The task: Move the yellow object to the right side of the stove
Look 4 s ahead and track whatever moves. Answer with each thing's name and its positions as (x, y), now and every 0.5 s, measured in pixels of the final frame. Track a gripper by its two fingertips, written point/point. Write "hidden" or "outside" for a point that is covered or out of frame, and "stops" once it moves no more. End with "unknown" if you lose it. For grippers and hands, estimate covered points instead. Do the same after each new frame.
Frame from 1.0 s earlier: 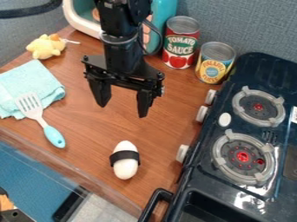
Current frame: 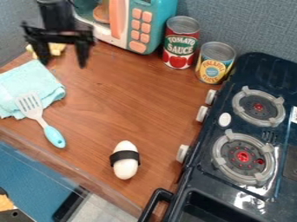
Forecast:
yellow plush duck: (46, 47) (46, 47) (46, 47) (47, 47) (52, 48) (85, 39) (134, 50) (176, 97) (175, 108)
black robot gripper: (45, 64)/(82, 68) (13, 36)/(48, 36) (13, 33)/(47, 33) (28, 48)/(52, 48) (41, 55)/(56, 55) (74, 46)/(88, 45) (123, 57)/(138, 56) (162, 101)/(179, 103) (158, 110)/(185, 115)

